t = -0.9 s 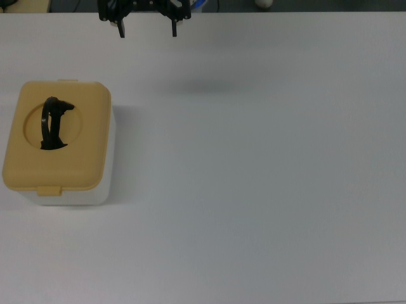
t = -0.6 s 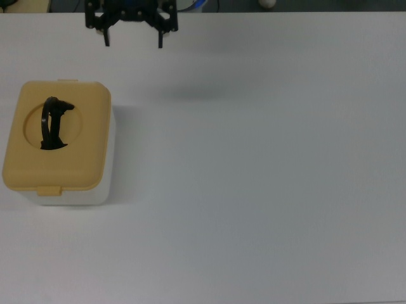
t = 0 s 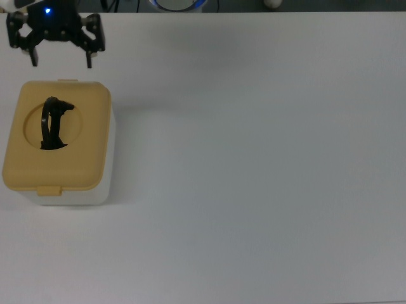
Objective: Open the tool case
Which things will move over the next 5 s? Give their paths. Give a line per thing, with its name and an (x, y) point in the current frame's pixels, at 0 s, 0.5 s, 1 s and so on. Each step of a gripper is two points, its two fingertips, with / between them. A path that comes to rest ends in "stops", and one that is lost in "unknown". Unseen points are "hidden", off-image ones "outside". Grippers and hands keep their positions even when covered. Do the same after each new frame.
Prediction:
yellow case lid with black handle: (58, 135) (58, 135) (58, 135) (58, 135) (59, 134) (53, 127) (129, 89) (212, 98) (226, 132) (228, 145) (229, 150)
gripper: (37, 63)/(87, 66) (35, 117)/(82, 118) (35, 116)/(75, 118) (48, 120)/(61, 120) (49, 119)/(55, 119) (43, 108)/(49, 109) (121, 70)/(127, 70) (212, 84)/(218, 83) (229, 119)/(233, 118) (230, 136)/(234, 136) (230, 139)/(235, 138)

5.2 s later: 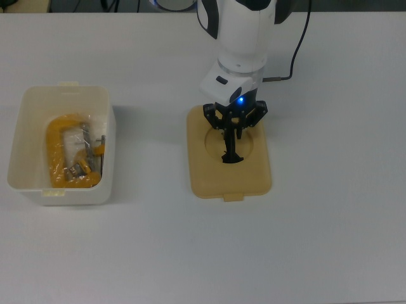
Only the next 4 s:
gripper: (227, 138)/(237, 138) (205, 124)/(239, 124) (137, 76)/(185, 81) (114, 34)/(164, 38) (108, 22)/(158, 25) (114, 22)/(163, 23) (114, 24)/(164, 25) (117, 28)/(166, 28) (119, 29)/(168, 29)

